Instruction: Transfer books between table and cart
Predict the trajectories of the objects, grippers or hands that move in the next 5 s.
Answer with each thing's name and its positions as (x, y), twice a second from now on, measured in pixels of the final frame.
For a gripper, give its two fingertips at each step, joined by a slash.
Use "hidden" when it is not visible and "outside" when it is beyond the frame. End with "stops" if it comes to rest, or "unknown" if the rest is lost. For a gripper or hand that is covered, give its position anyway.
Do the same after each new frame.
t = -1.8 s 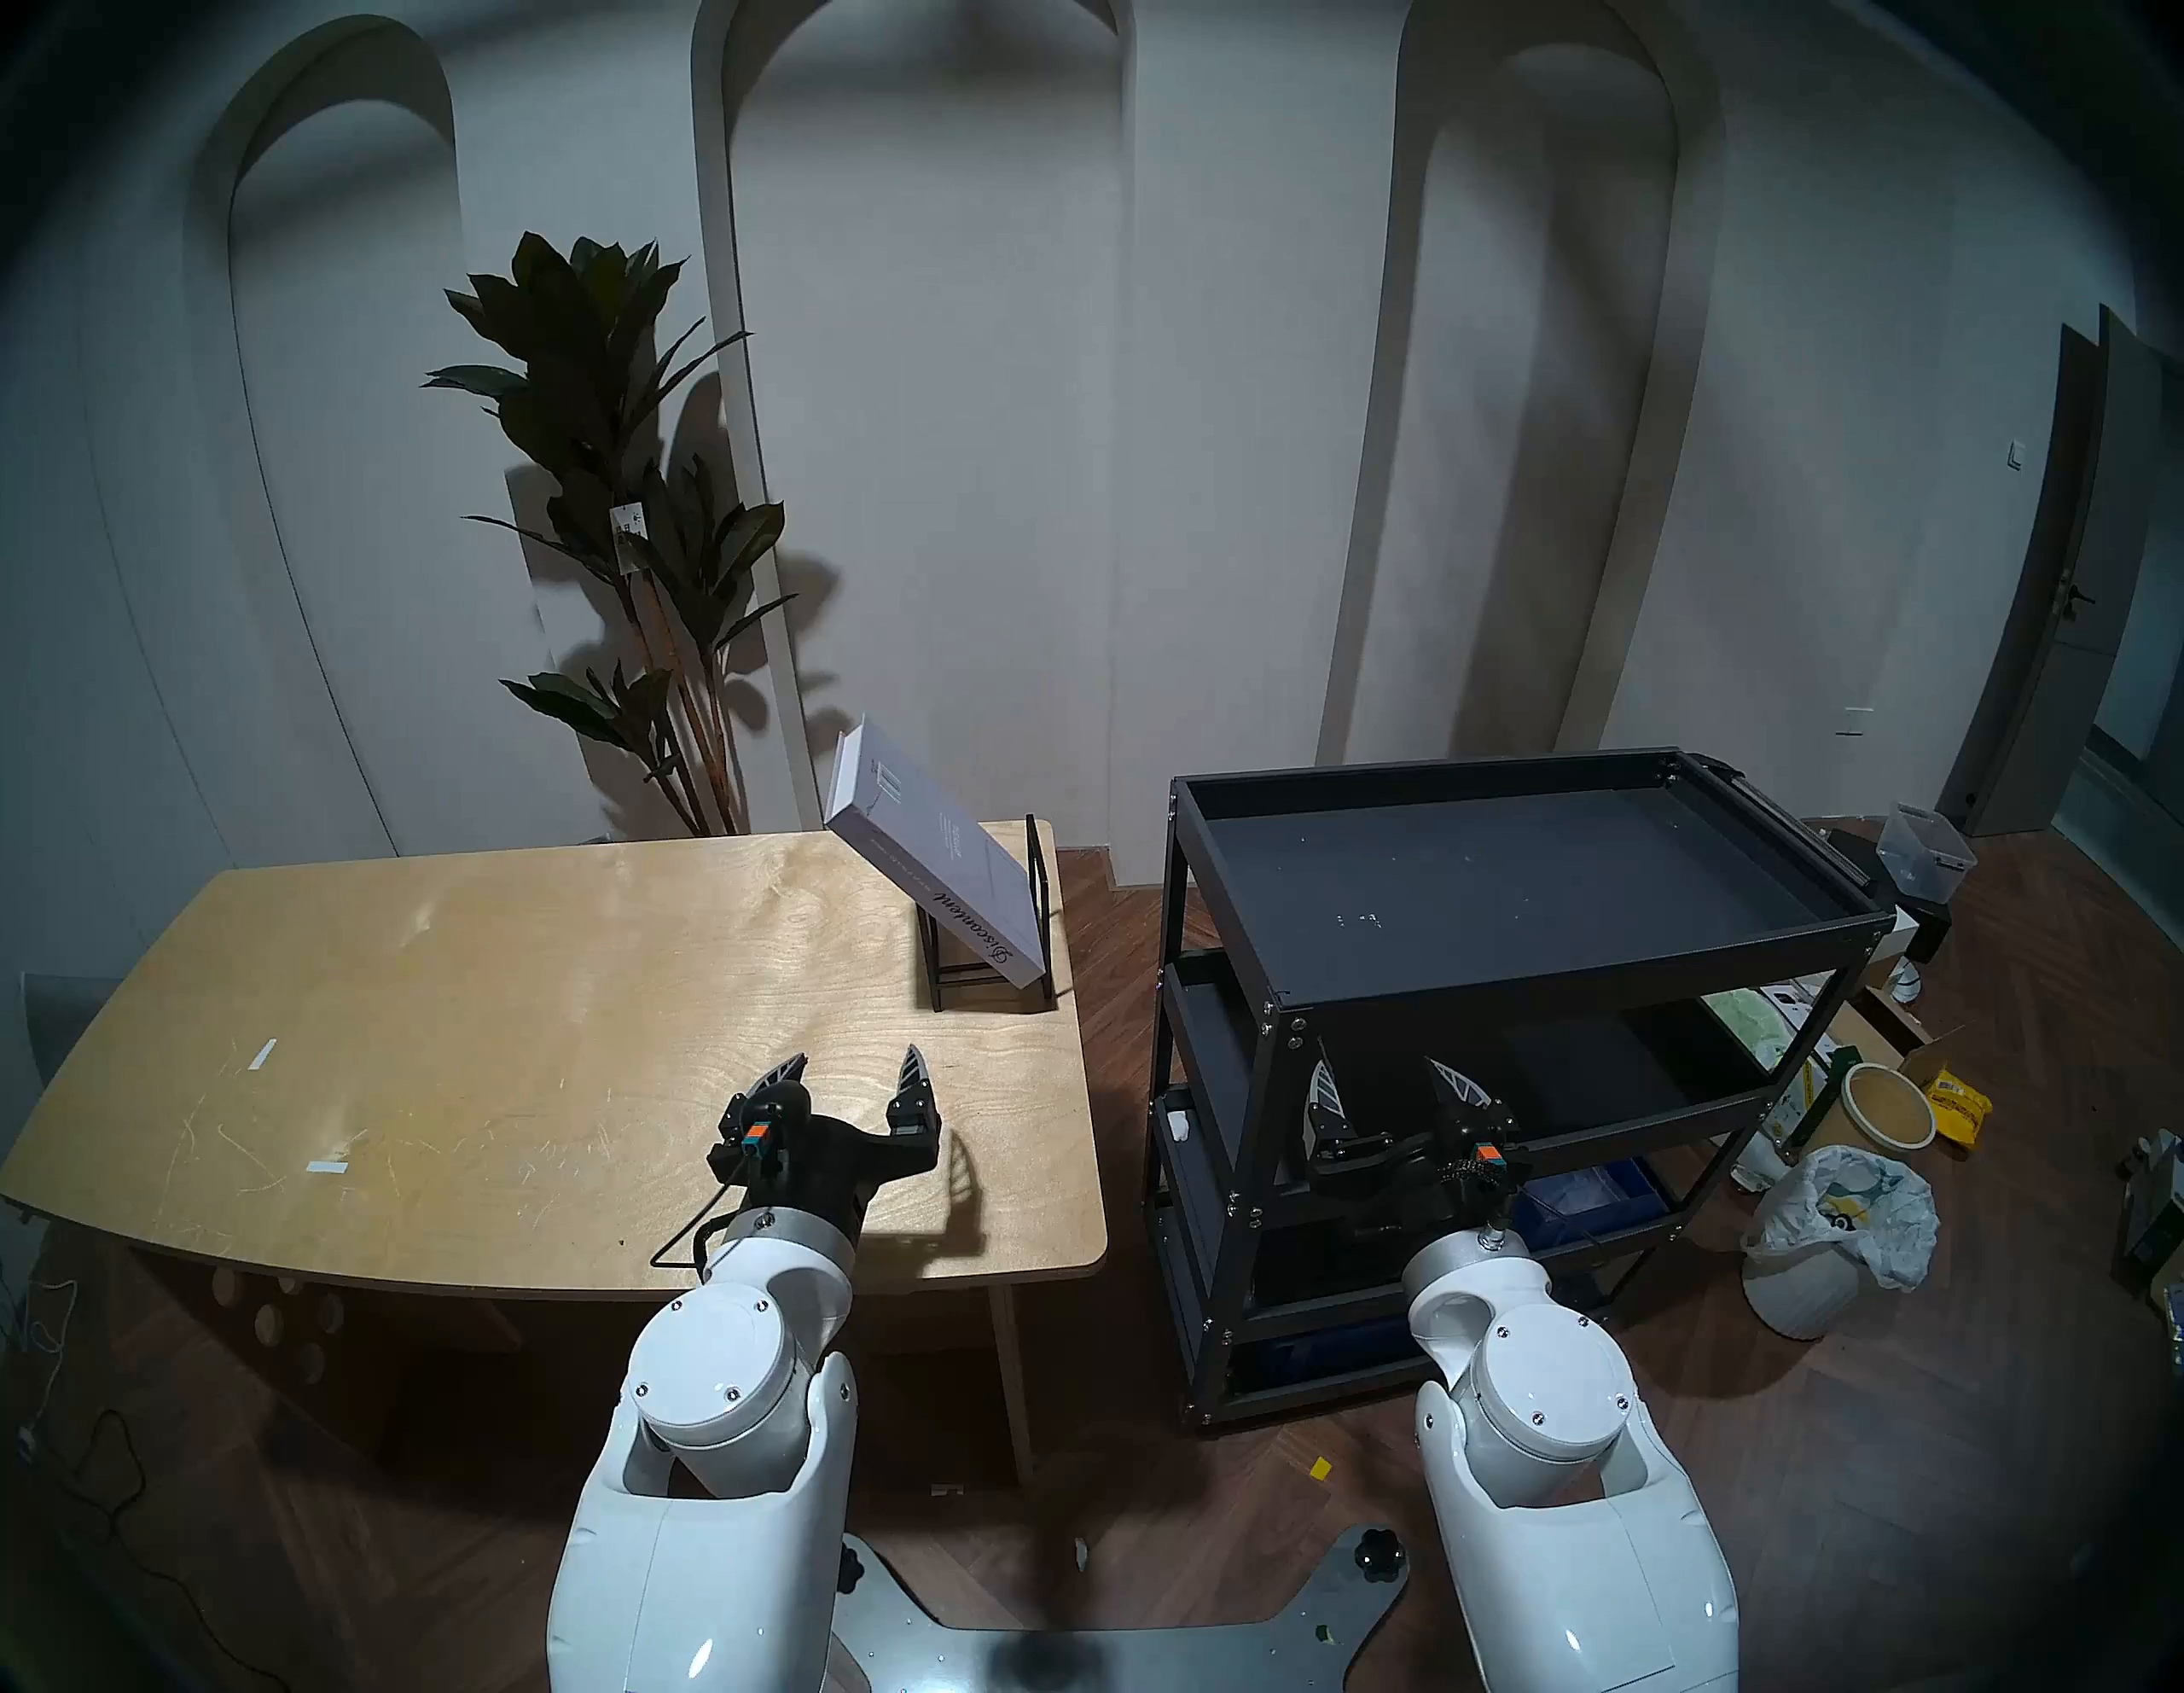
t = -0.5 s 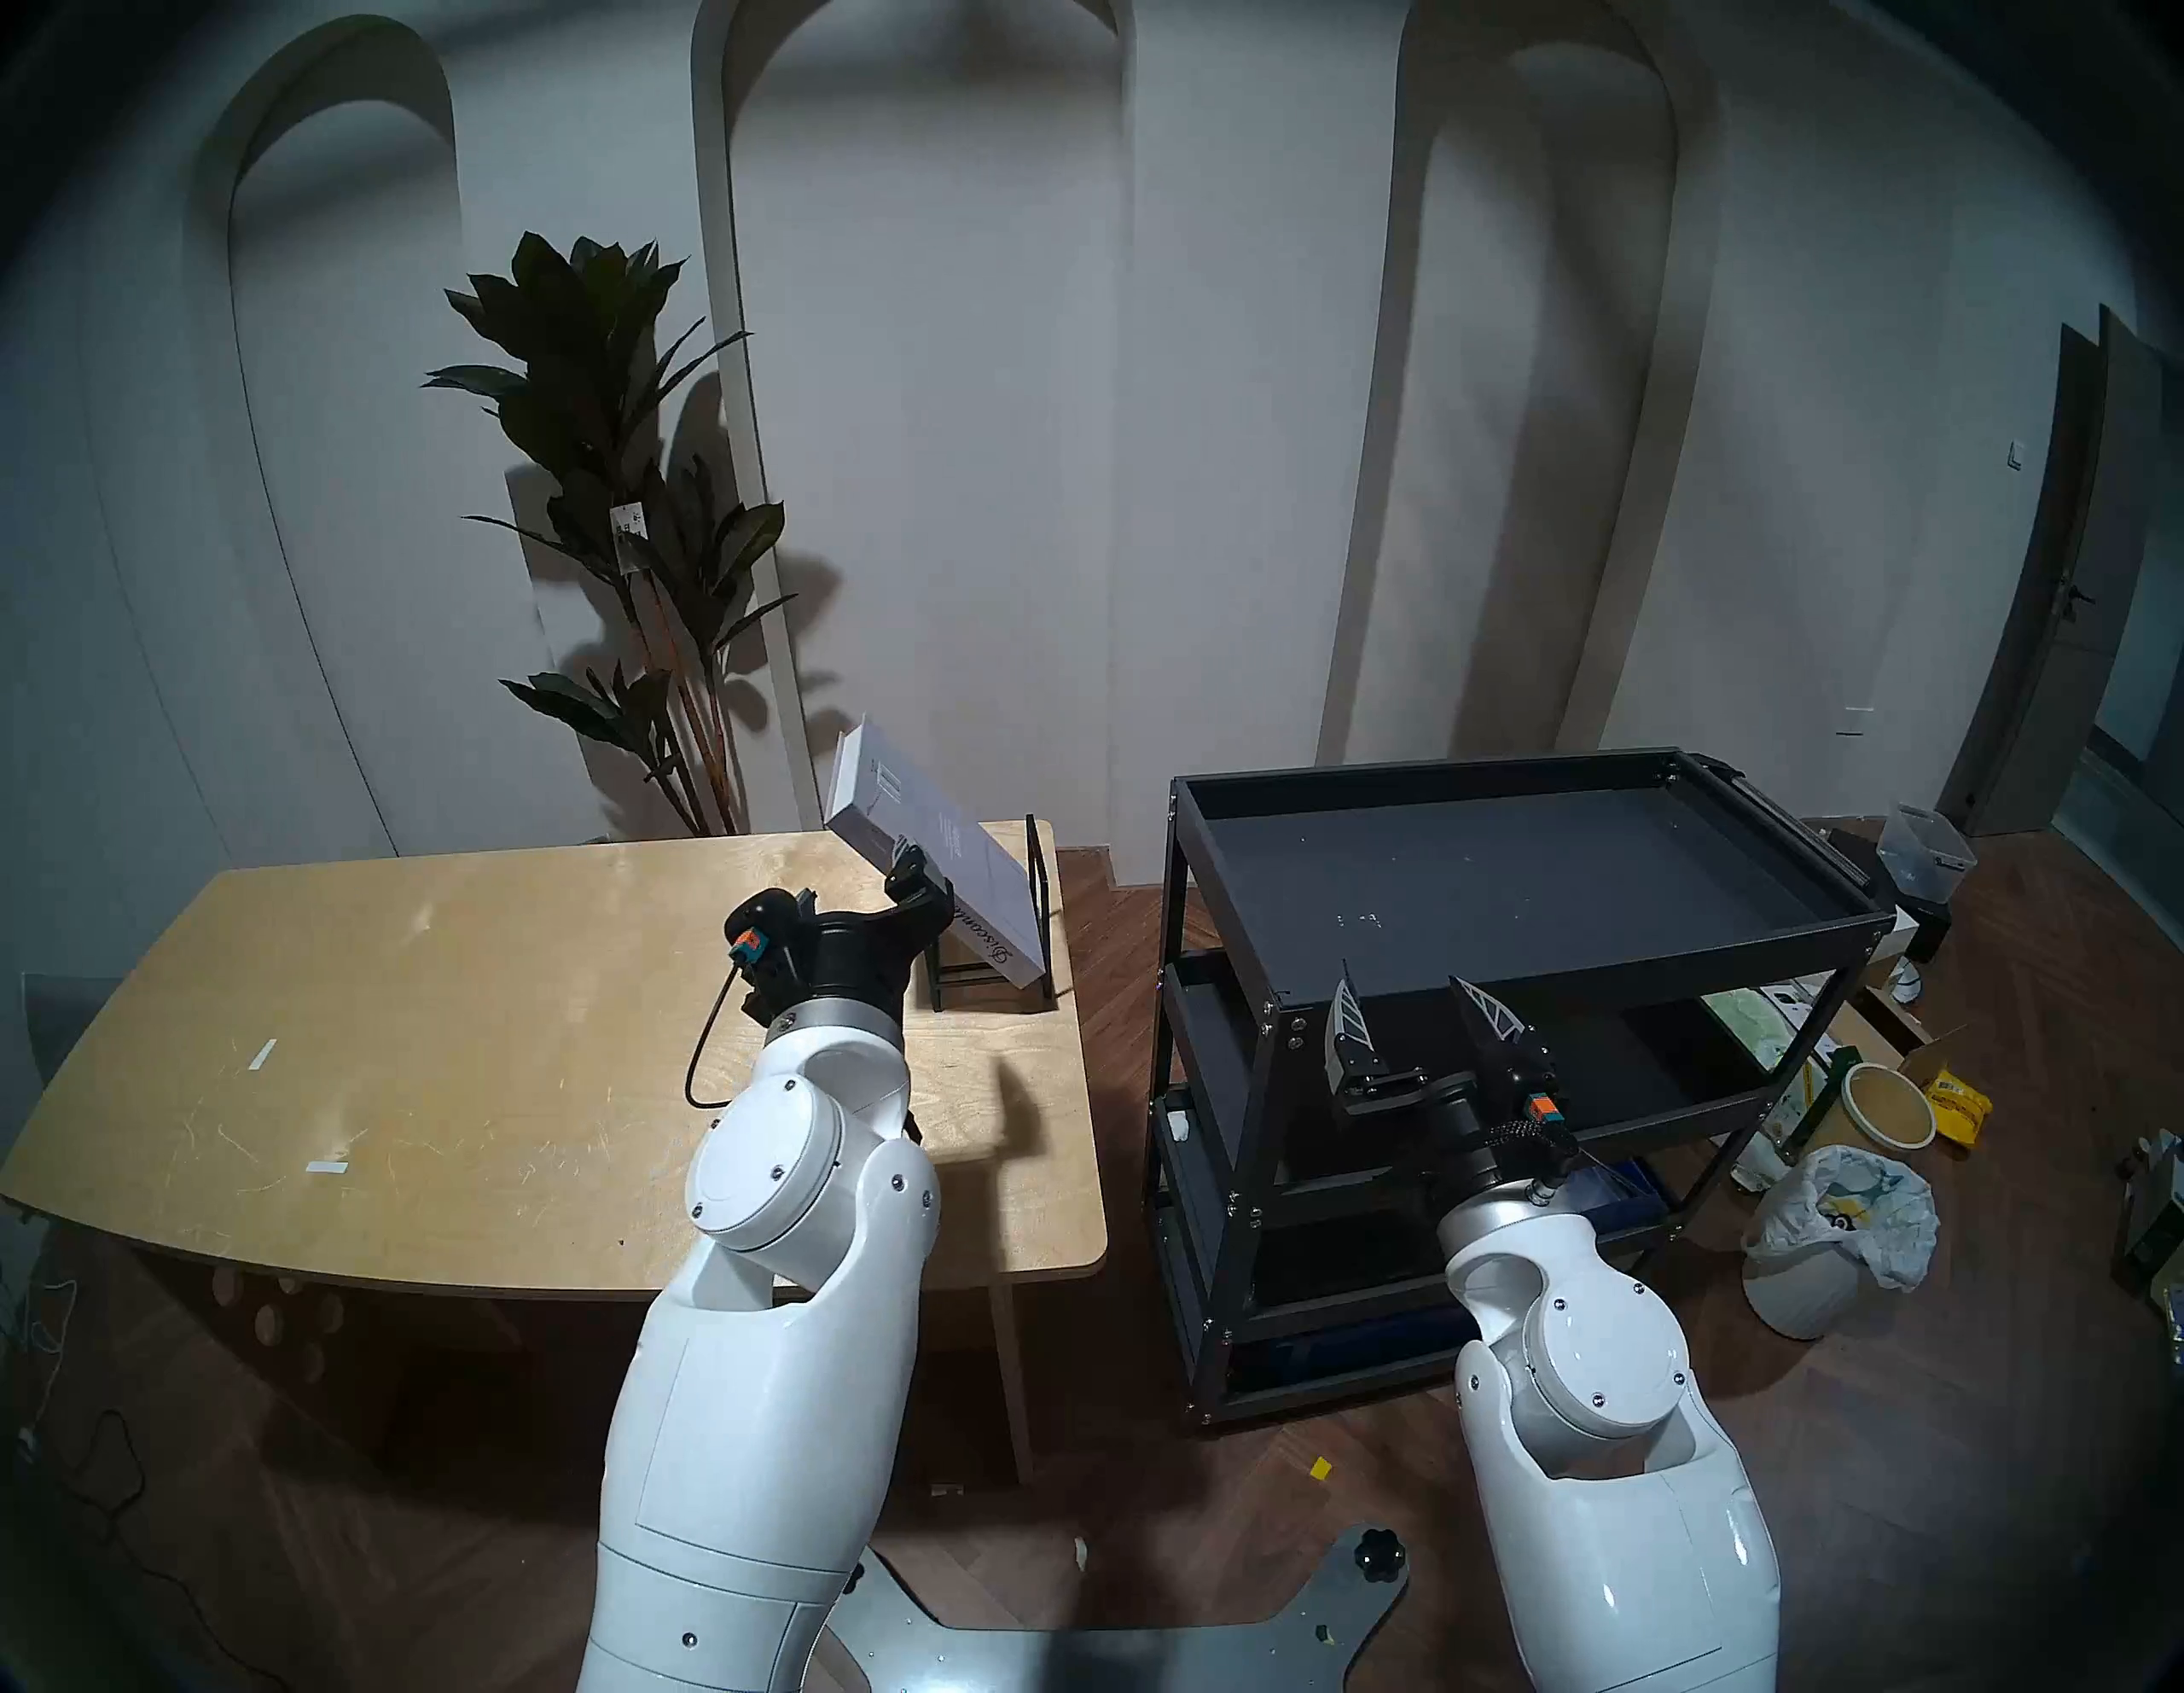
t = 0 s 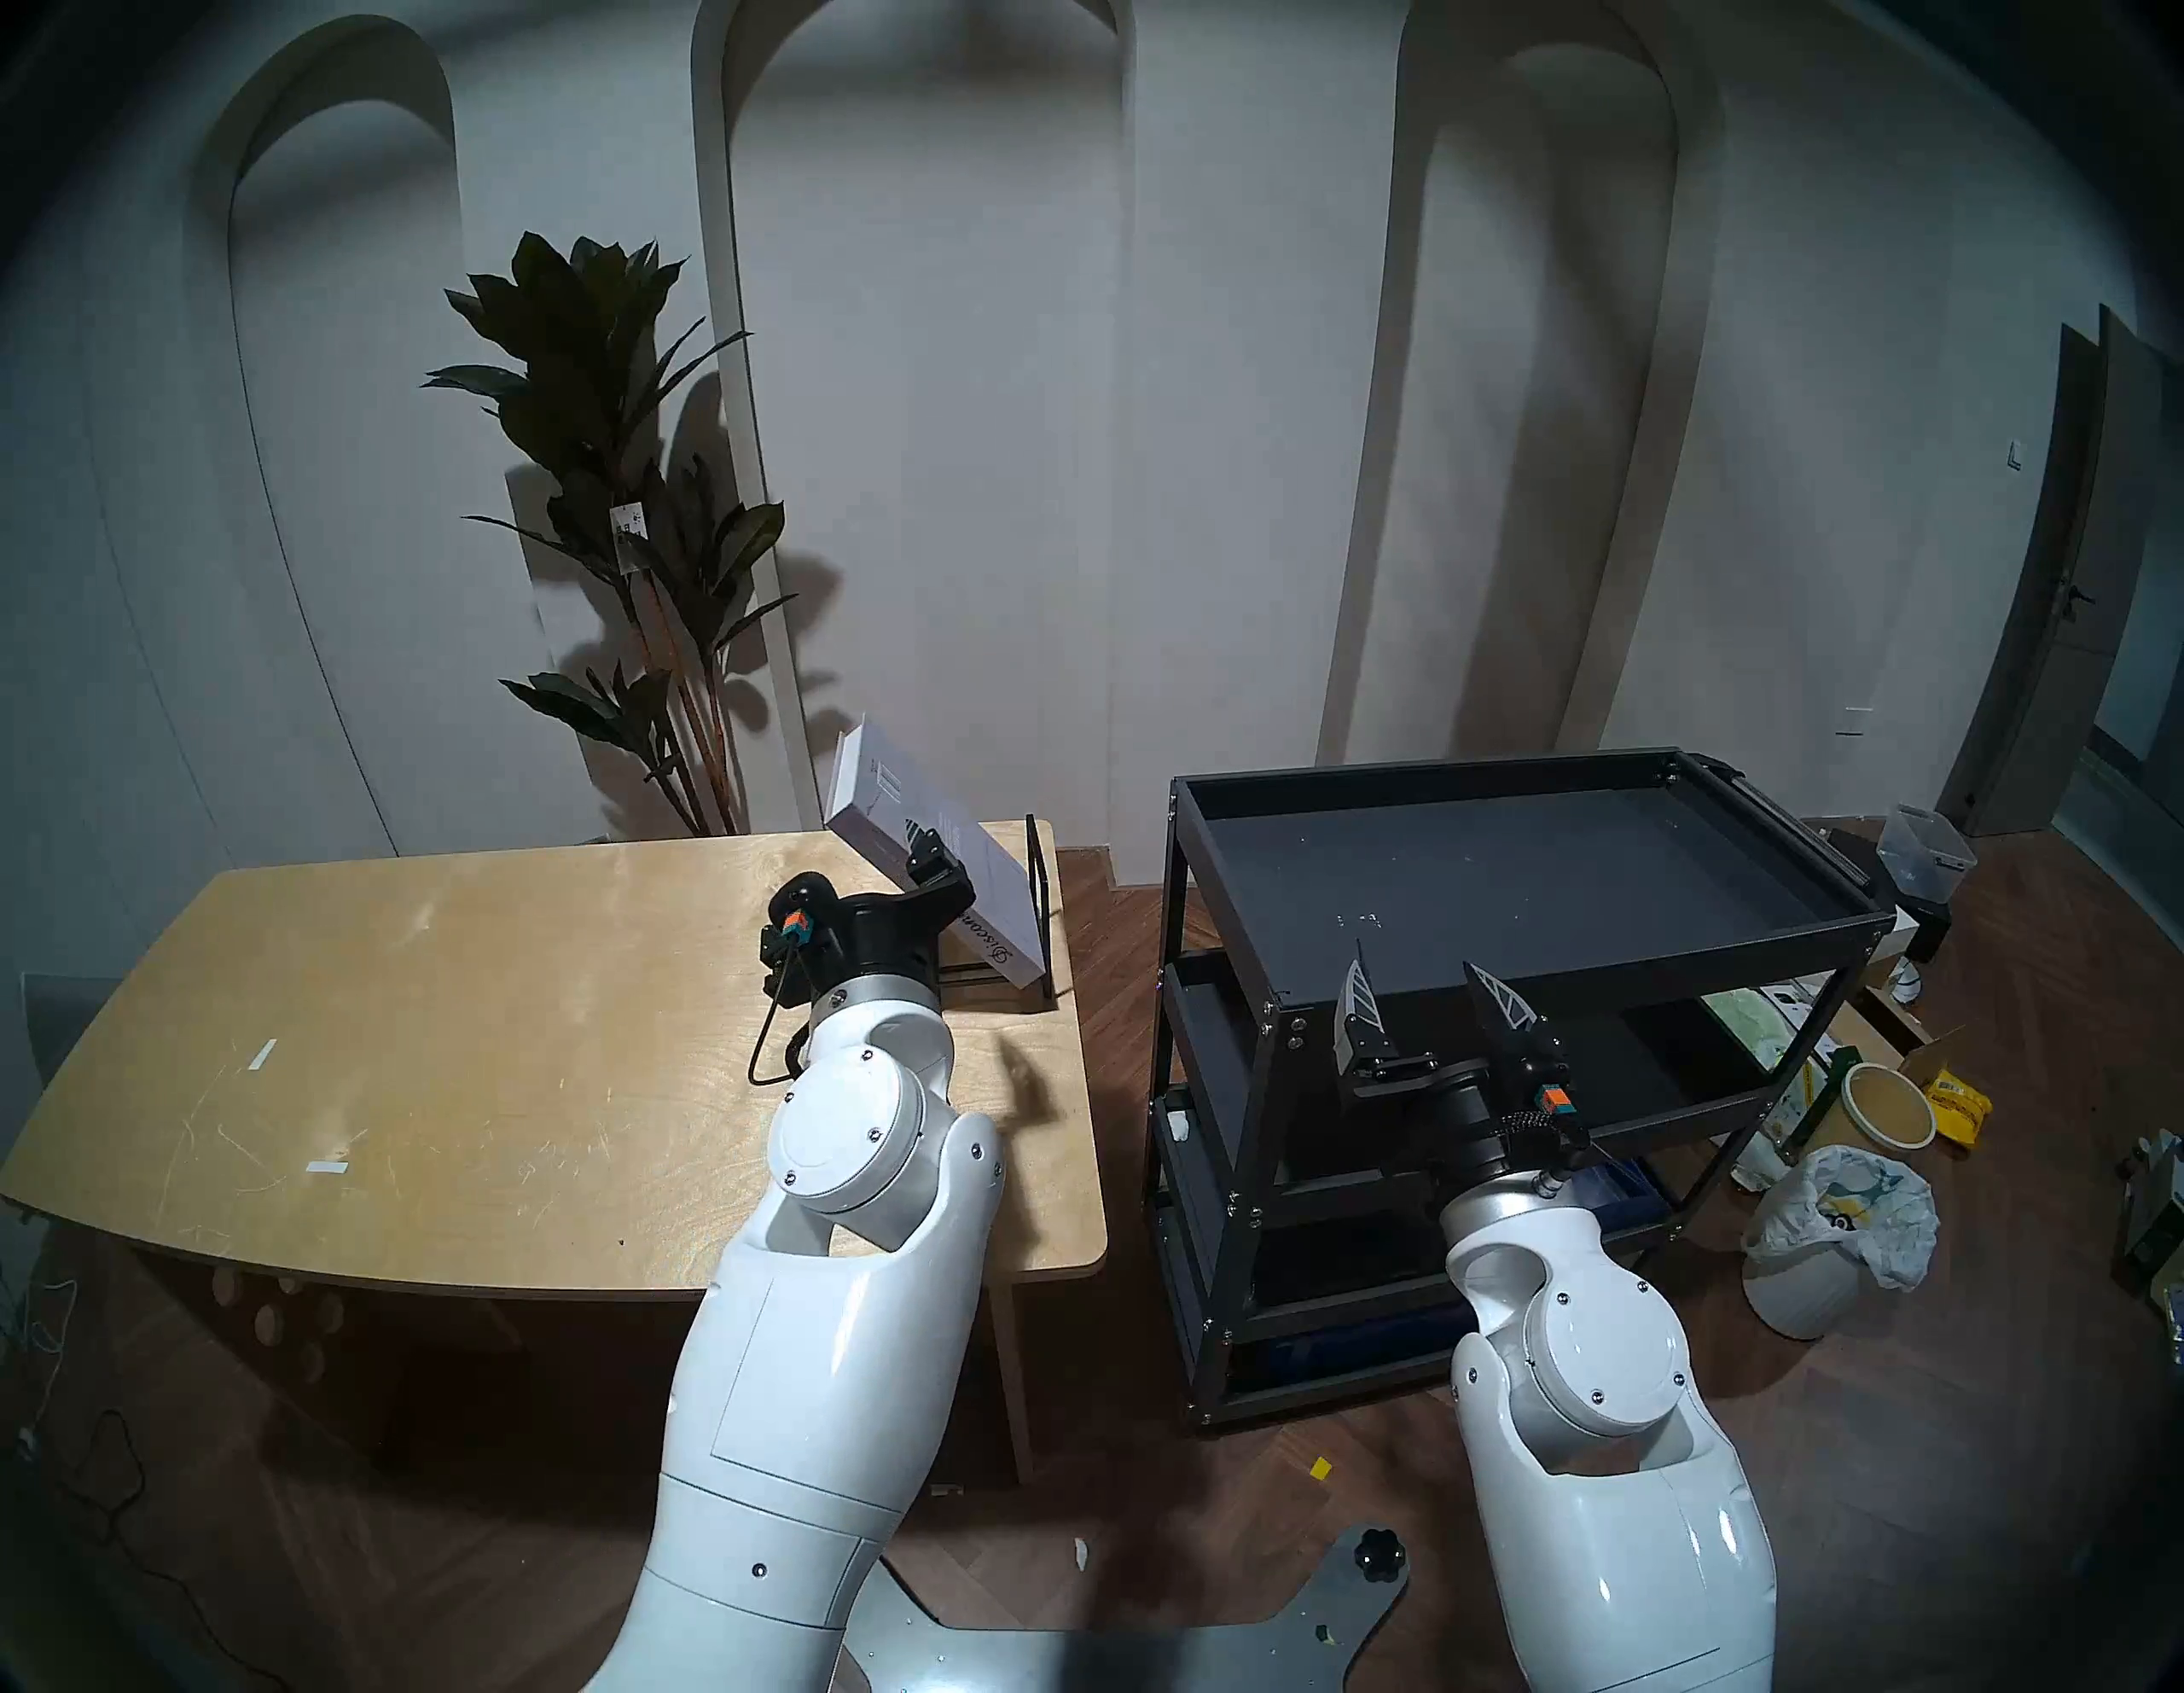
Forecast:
lavender book: (935, 853) (935, 853) (935, 853) (935, 853) (935, 853) (935, 853) (938, 850) (943, 773) (934, 701) (921, 668) (927, 696)
robot's left gripper: (806, 877)/(896, 824) (780, 857)/(868, 802) (800, 829)/(879, 771) (816, 845)/(890, 789) (834, 829)/(909, 775) (833, 827)/(908, 773) (848, 808)/(876, 787) (854, 749)/(882, 730) (847, 633)/(878, 612) (819, 608)/(854, 587) (839, 631)/(875, 611)
robot's right gripper: (1446, 963)/(1342, 963) (1460, 960)/(1355, 957) (1471, 958)/(1365, 953) (1481, 958)/(1374, 953) (1481, 959)/(1374, 953) (1479, 959)/(1372, 954) (1478, 955)/(1372, 949) (1464, 949)/(1356, 949) (1329, 880)/(1219, 921) (1184, 871)/(1088, 937) (1096, 863)/(1002, 921)

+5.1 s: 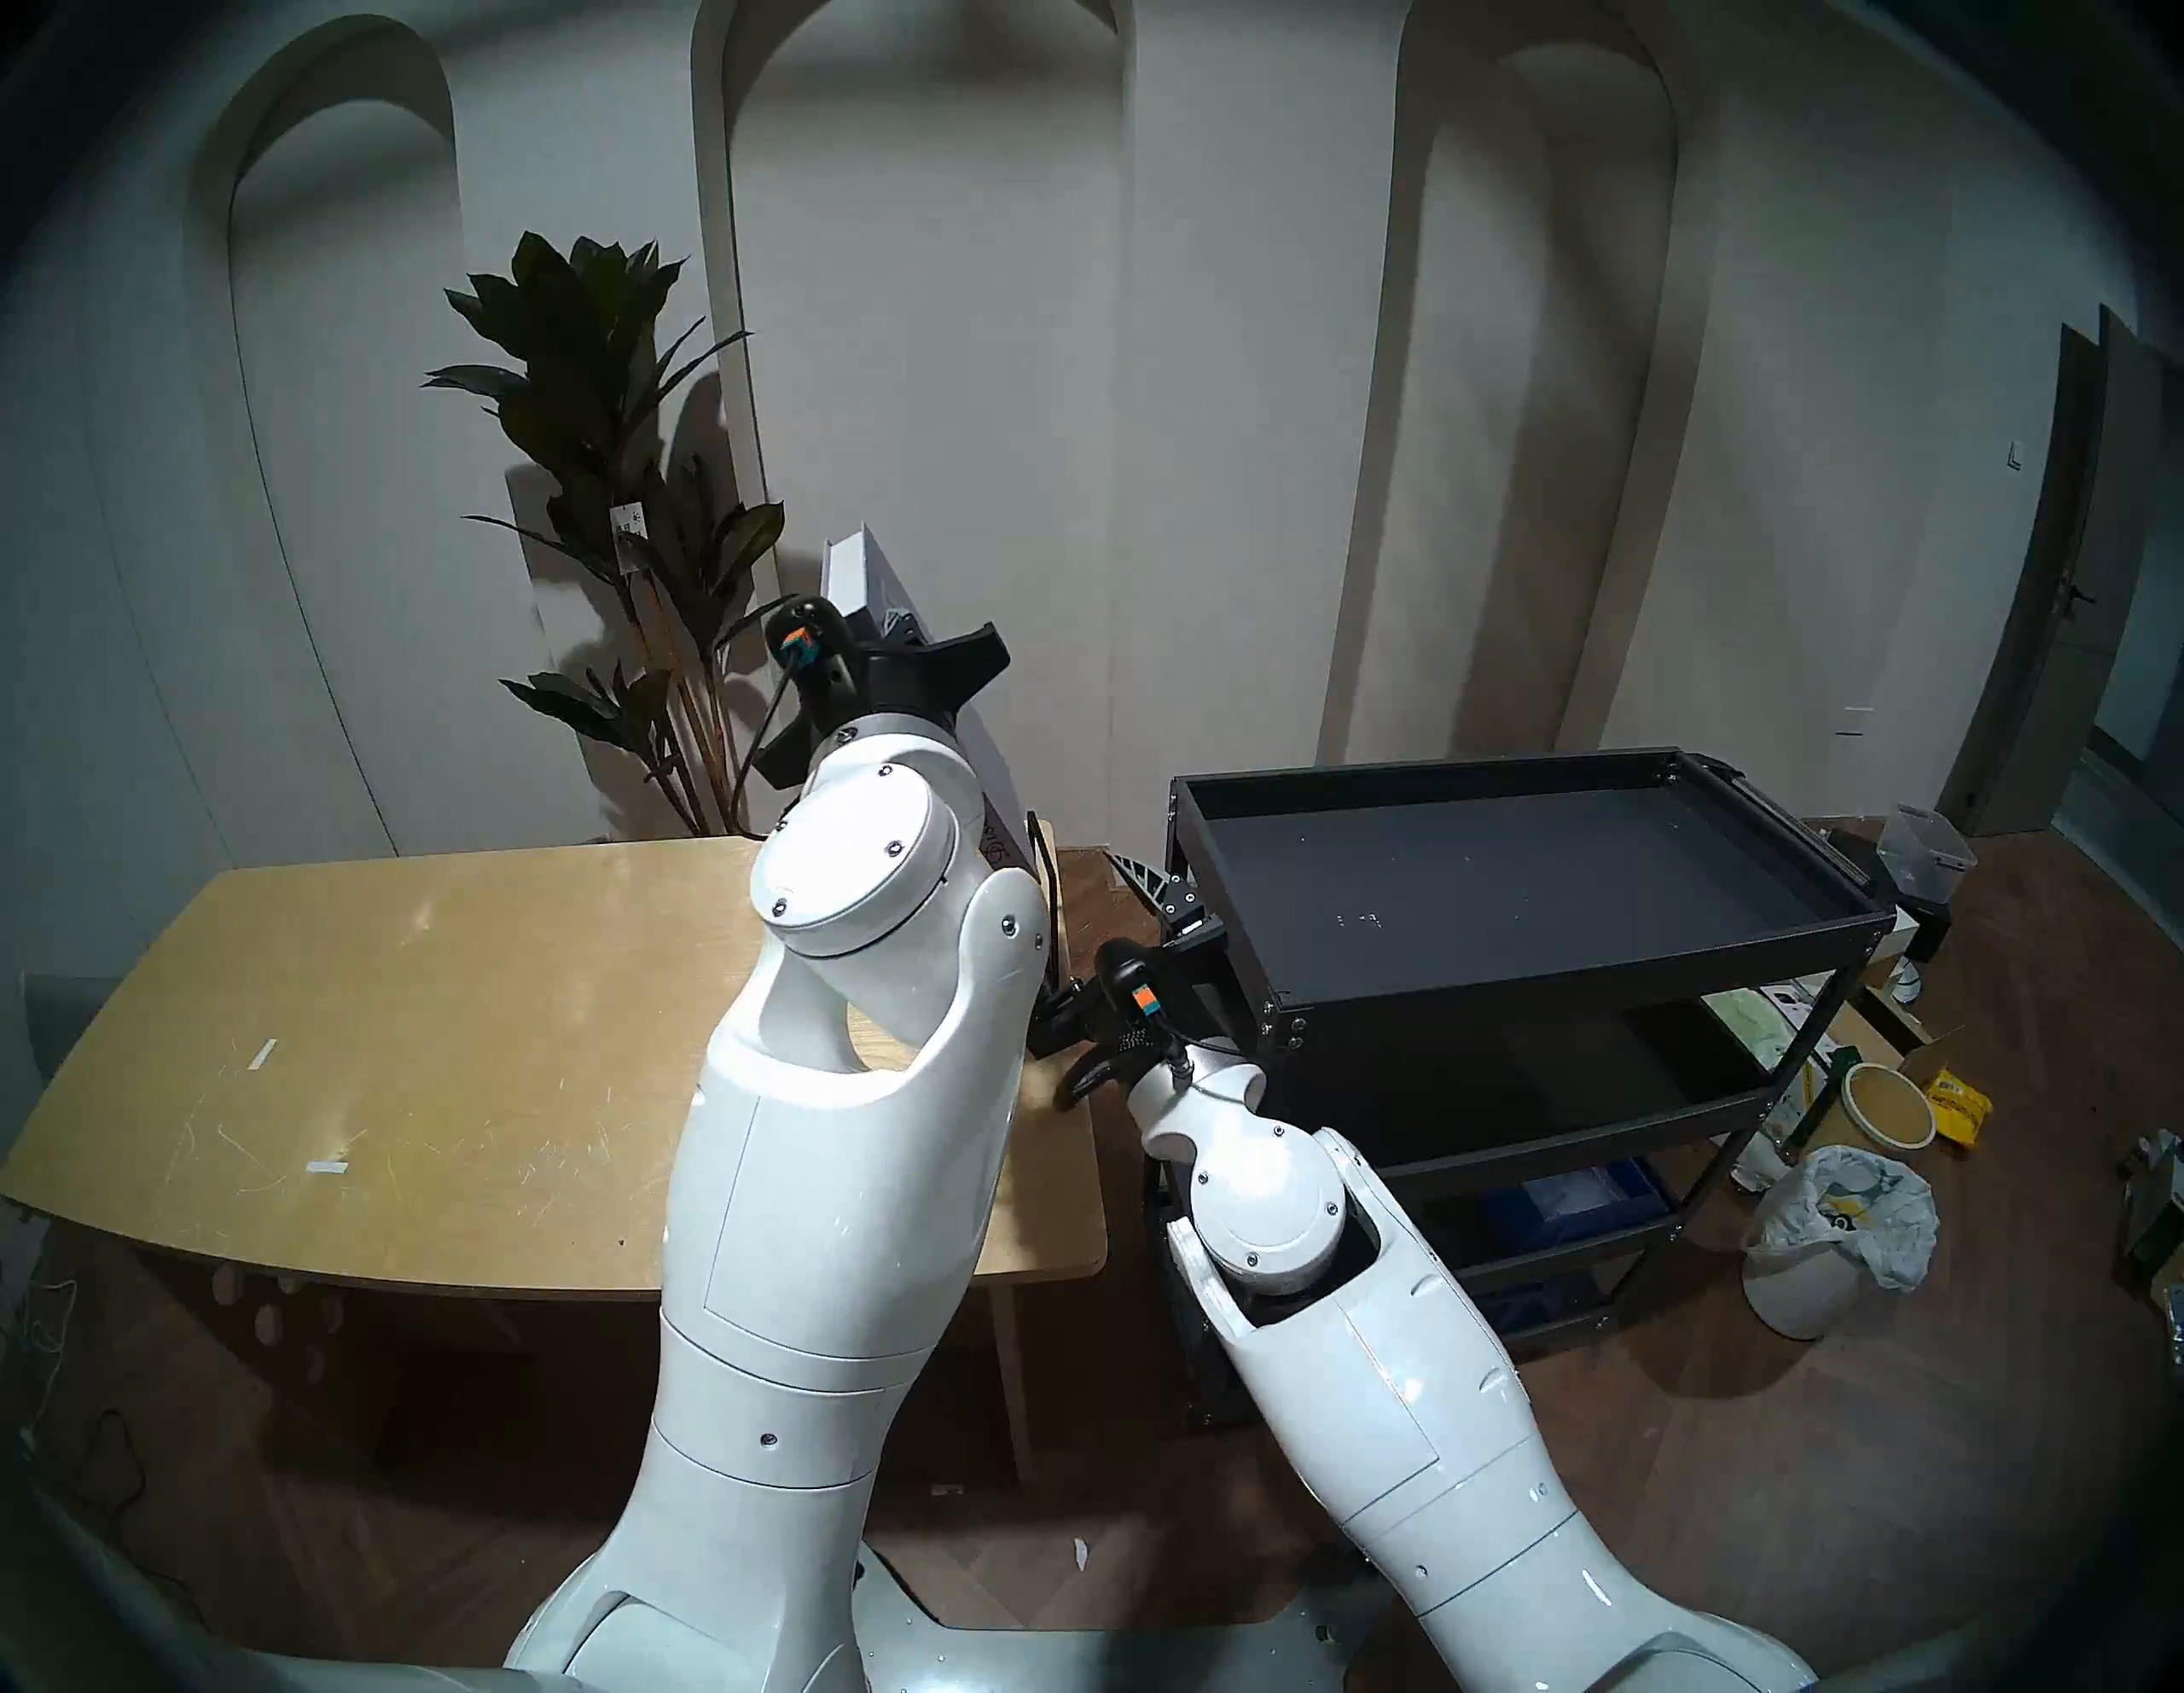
lavender book: (928, 706) (962, 747) (986, 734) (982, 730) (982, 728) (999, 733) (1039, 716) (1130, 659) (1221, 618) (1312, 614) (1306, 669)
robot's left gripper: (838, 639)/(875, 619) (892, 671)/(927, 654) (922, 649)/(959, 634) (924, 646)/(962, 632) (913, 641)/(951, 627) (940, 642)/(978, 630) (960, 624)/(1037, 601) (1071, 510)/(1220, 480) (839, 358)/(1000, 319) (749, 553)/(877, 539) (730, 704)/(840, 707)
robot's right gripper: (1088, 855)/(993, 910) (1045, 829)/(946, 876) (1028, 788)/(927, 832) (1038, 756)/(934, 790) (1045, 743)/(938, 765) (1013, 751)/(965, 759) (1024, 744)/(982, 750) (1097, 684)/(1055, 686) (1223, 648)/(1183, 646) (1315, 624)/(1278, 617) (1306, 677)/(1272, 677)

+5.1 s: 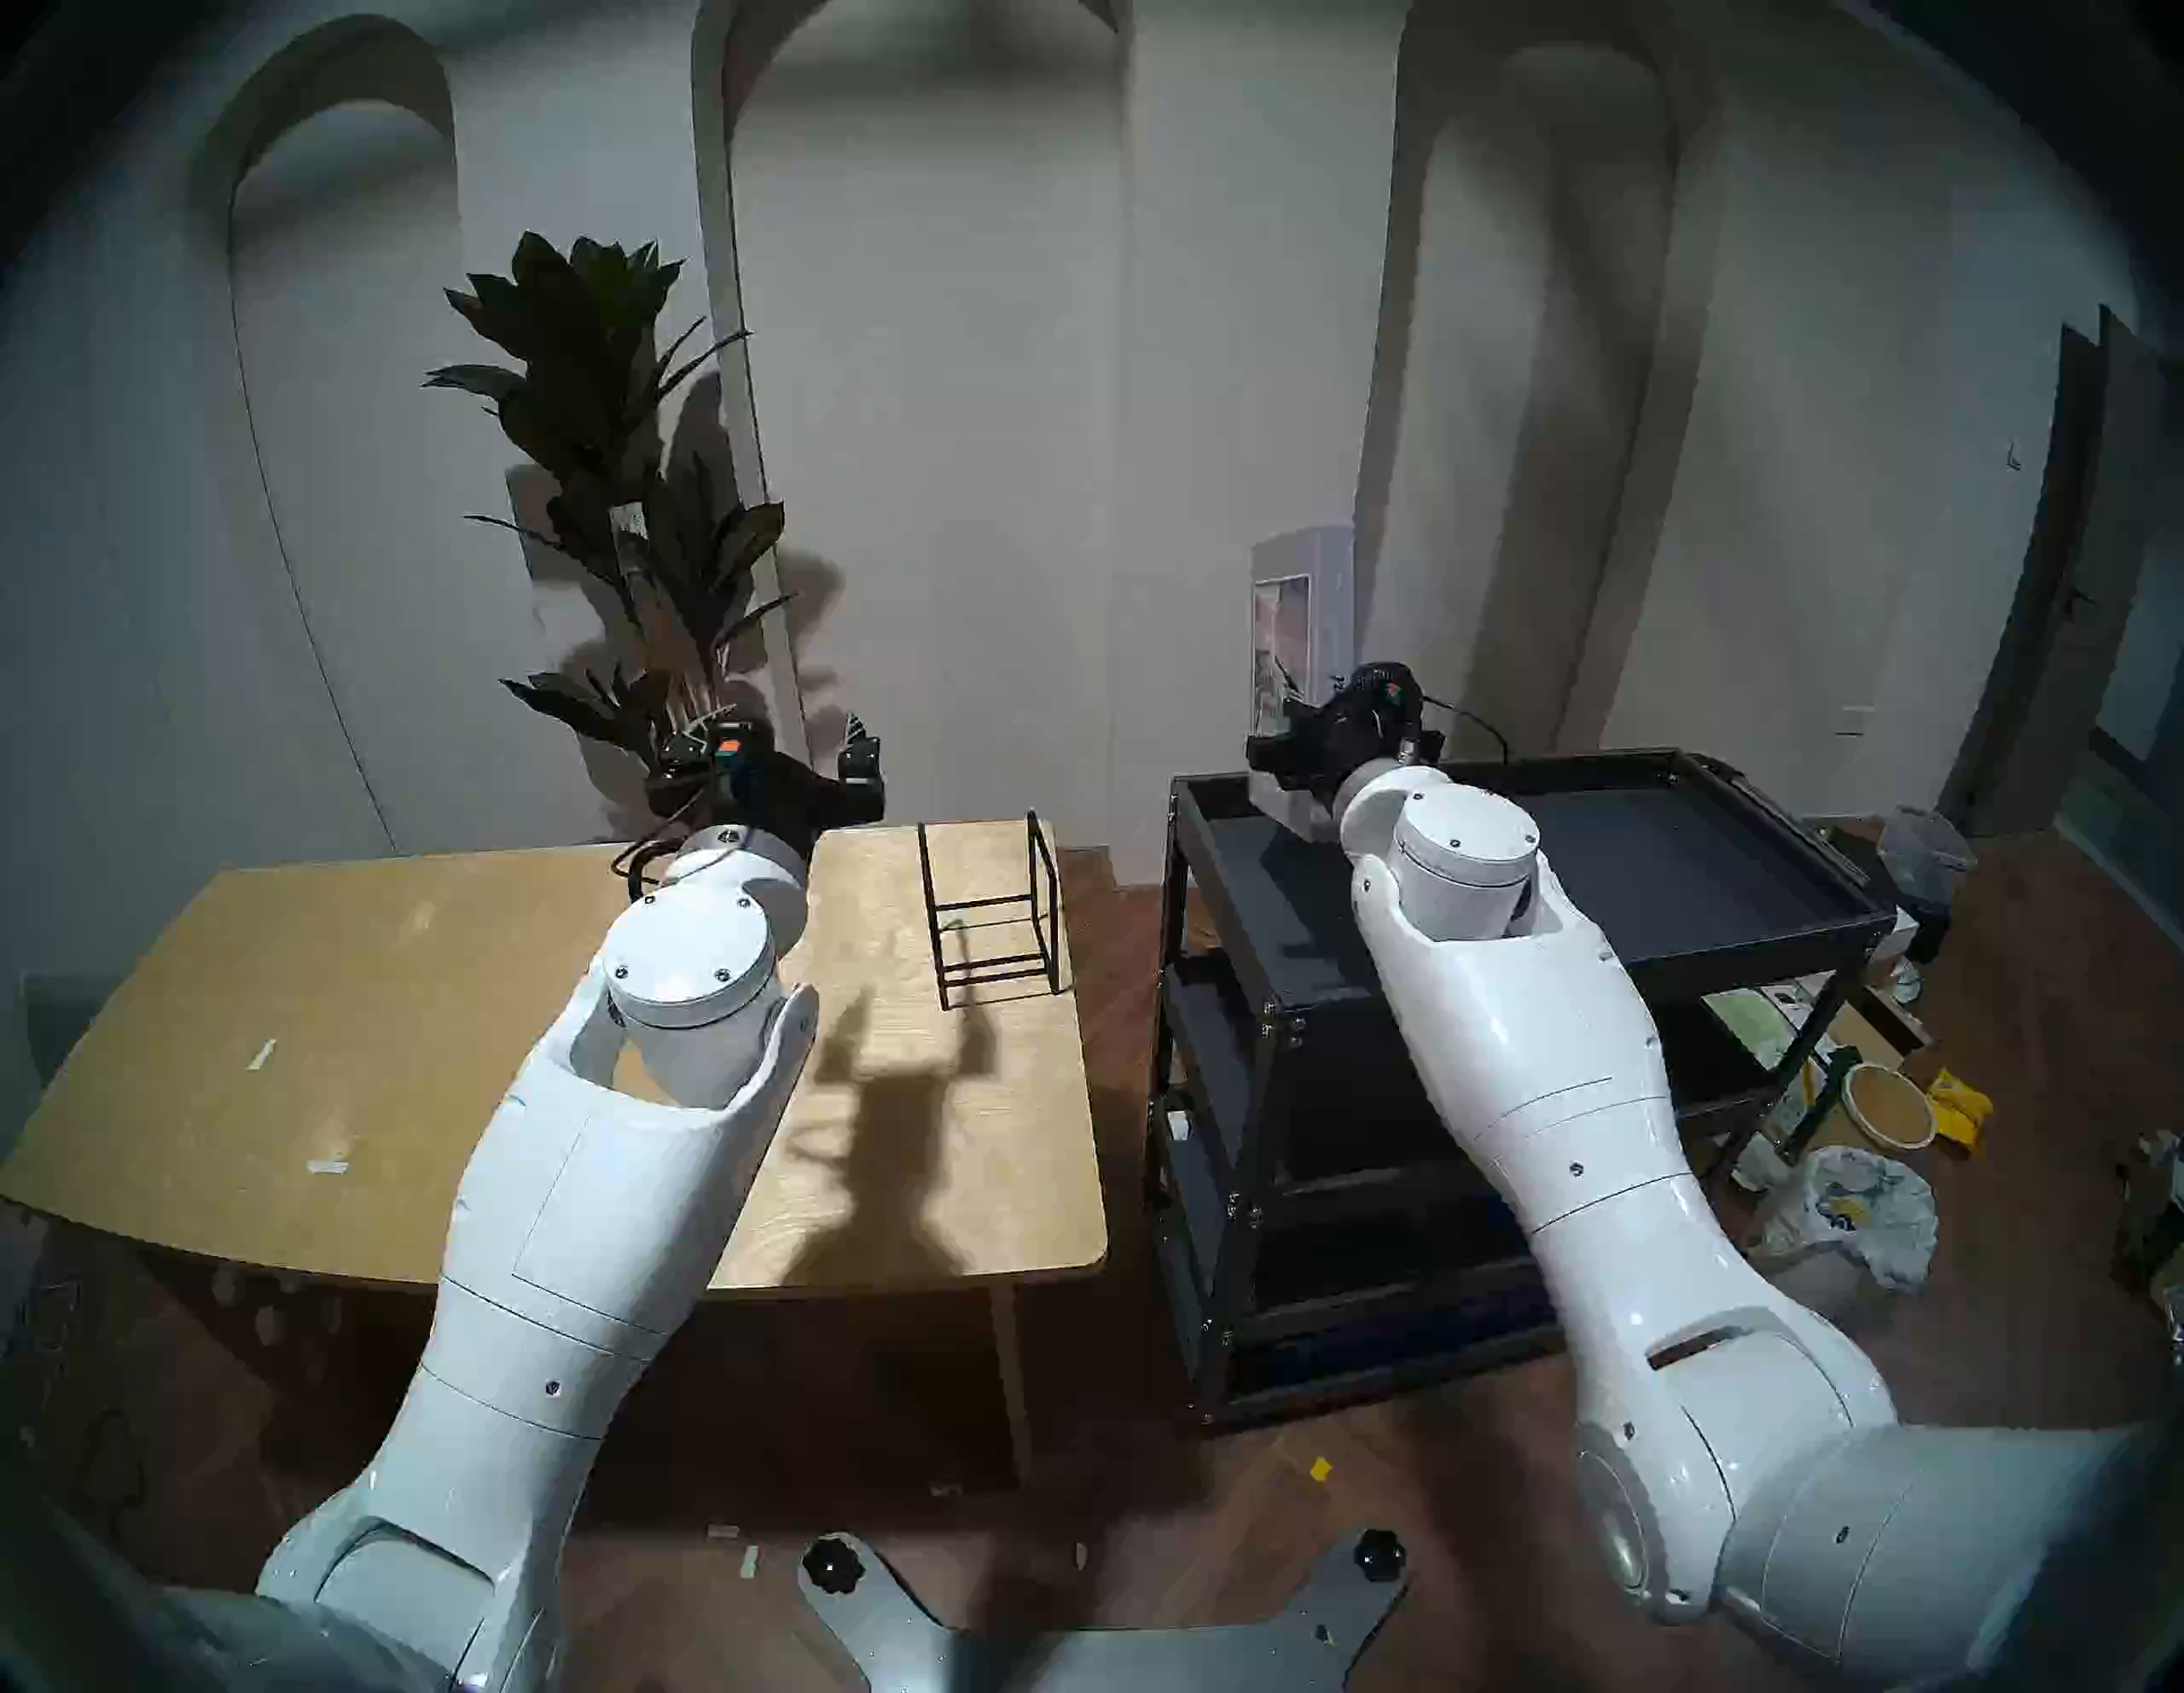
lavender book: (1300, 683) (1301, 744) (1305, 771) (1299, 768) (1310, 770) (1317, 776) stops
robot's left gripper: (727, 710)/(836, 714) (715, 742)/(819, 751) (723, 738)/(825, 748) (728, 739)/(831, 749) (735, 741)/(837, 752) (741, 740)/(843, 751) stops
robot's right gripper: (1302, 688)/(1268, 689) (1308, 743)/(1277, 748) (1305, 772)/(1275, 776) (1295, 777)/(1266, 781) (1303, 799)/(1274, 801) (1314, 814)/(1285, 815) (1310, 834)/(1281, 836) (1310, 839)/(1280, 842) (1313, 841)/(1283, 843) (1308, 860)/(1277, 862) (1340, 886)/(1263, 888)

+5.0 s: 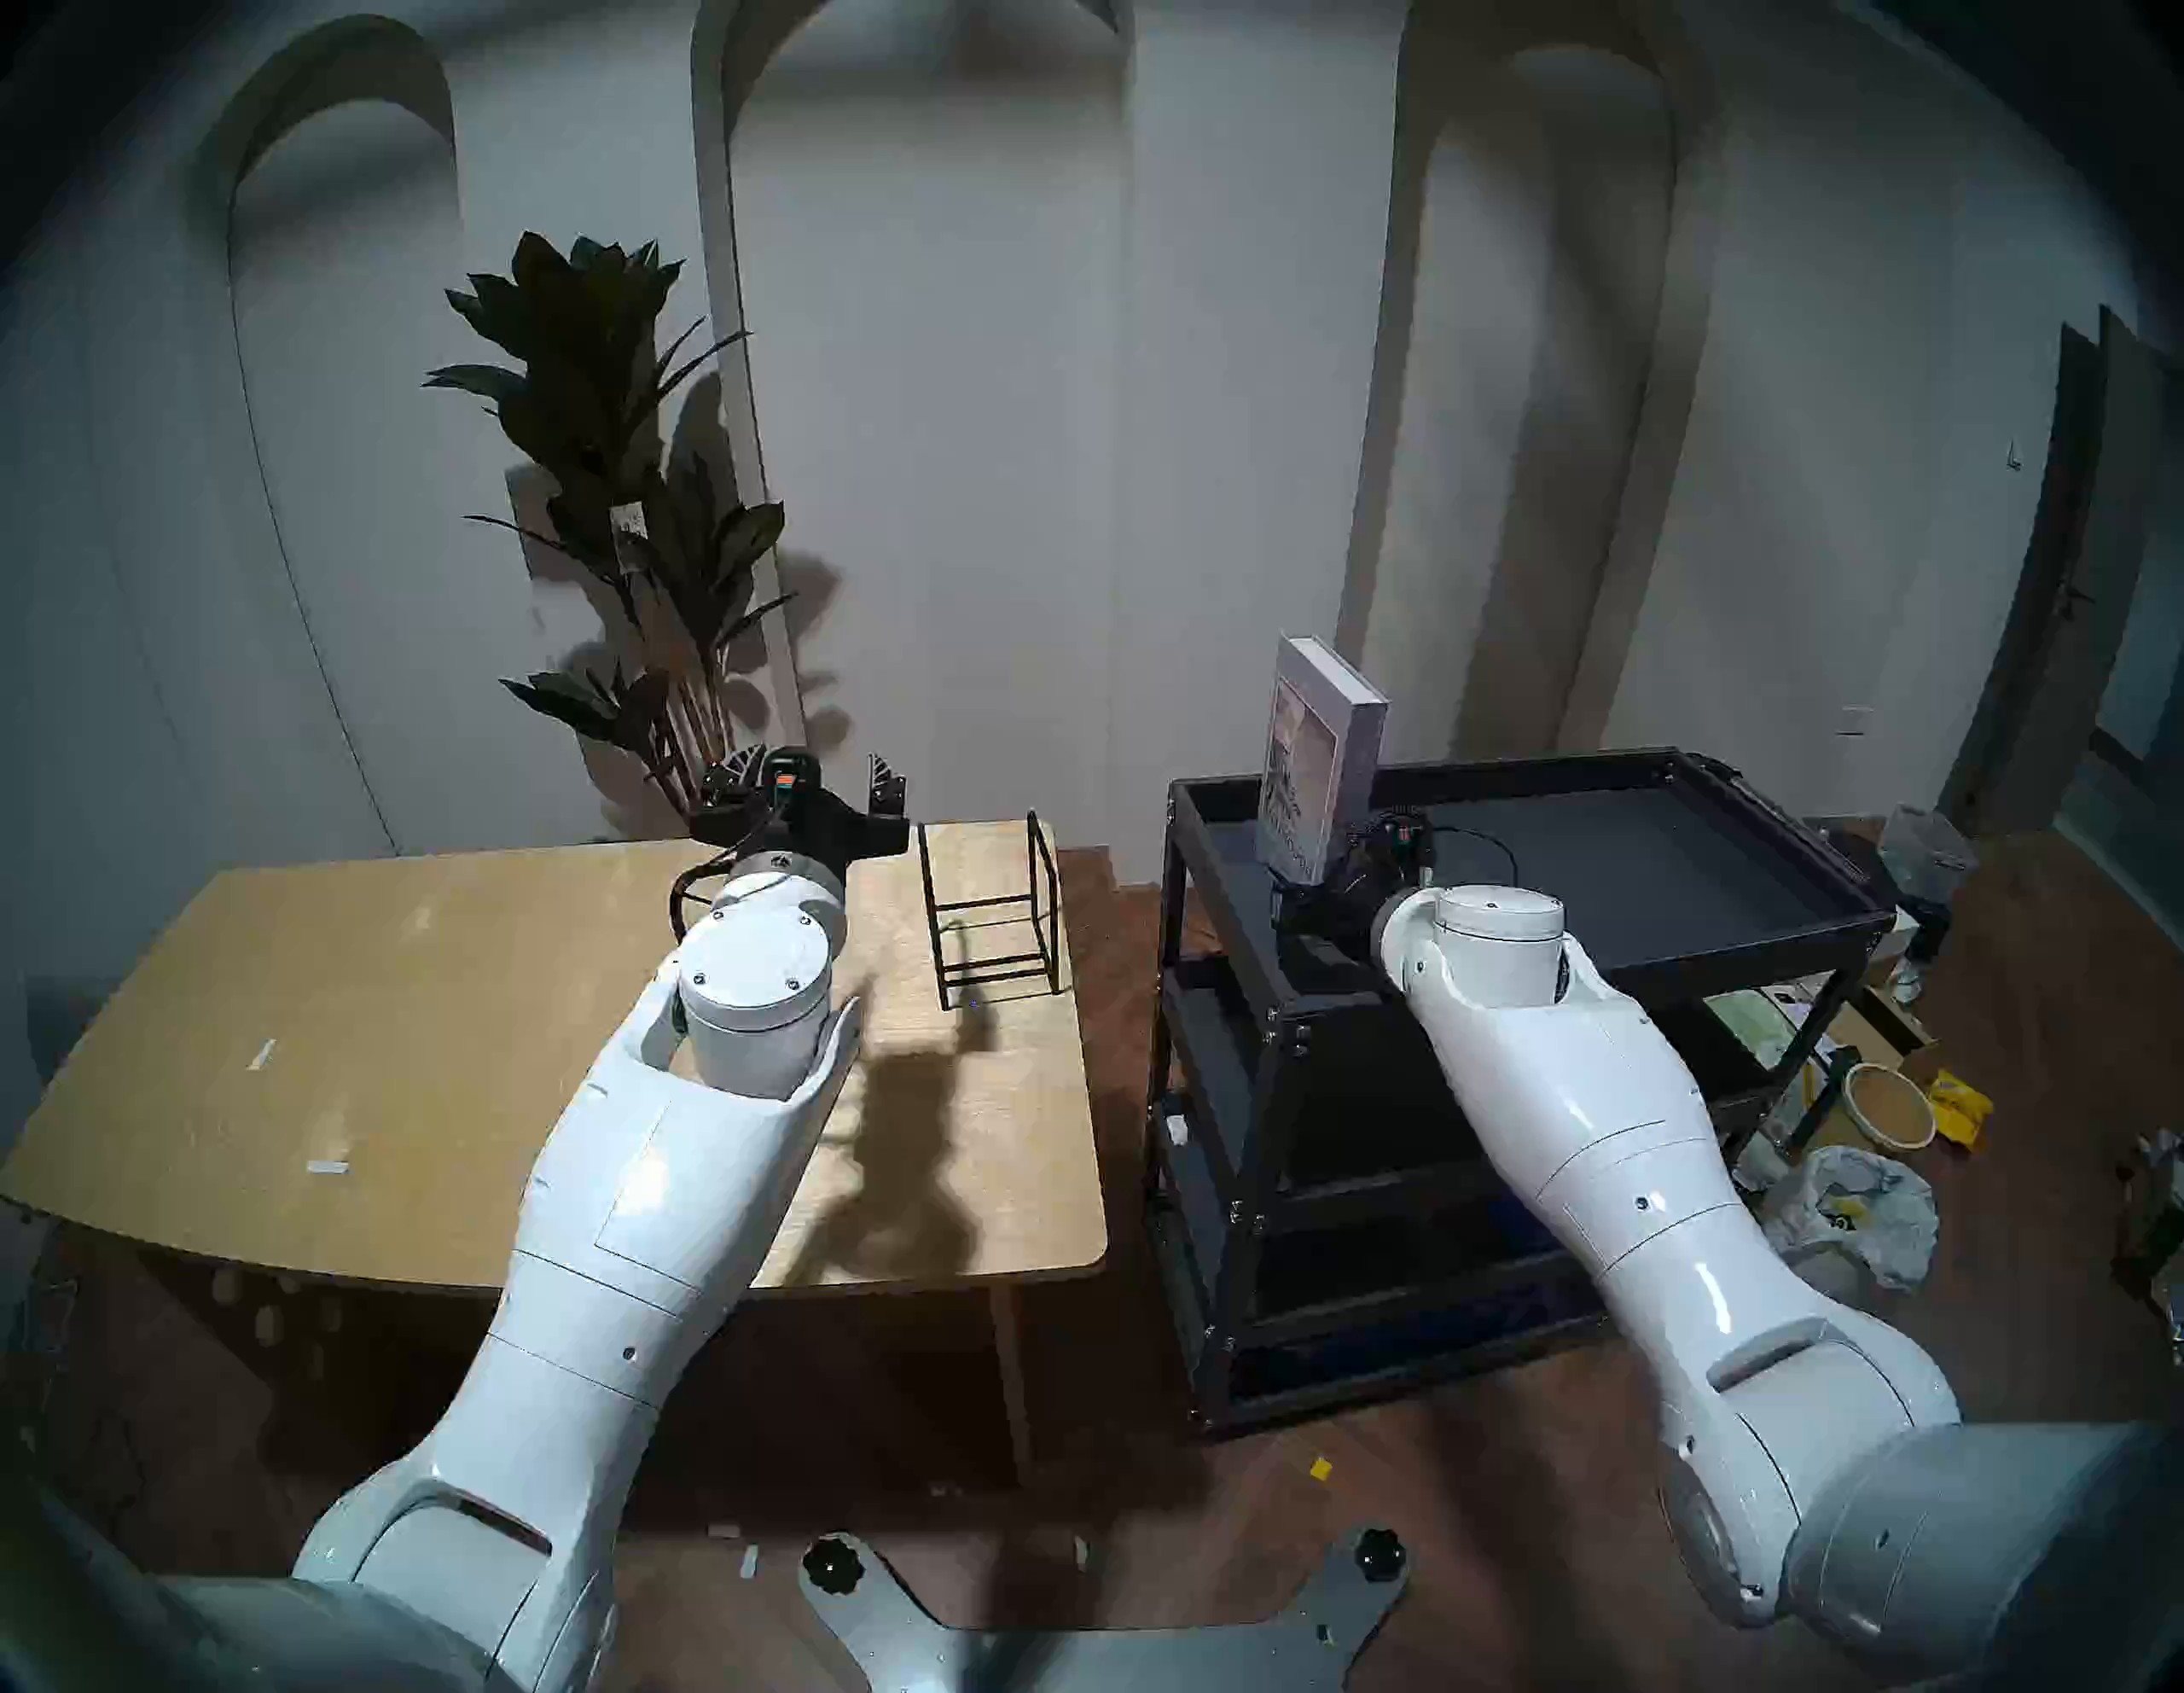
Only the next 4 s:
robot's left gripper: (757, 745)/(859, 754) (753, 745)/(857, 753) (738, 749)/(842, 754) (741, 773)/(848, 780) (722, 800)/(834, 813) (691, 826)/(800, 846) stops
robot's right gripper: (1340, 886)/(1263, 888) (1357, 847)/(1277, 848) (1377, 821)/(1293, 824) (1405, 822)/(1320, 824) (1420, 818)/(1329, 820) (1439, 863)/(1341, 859) stops

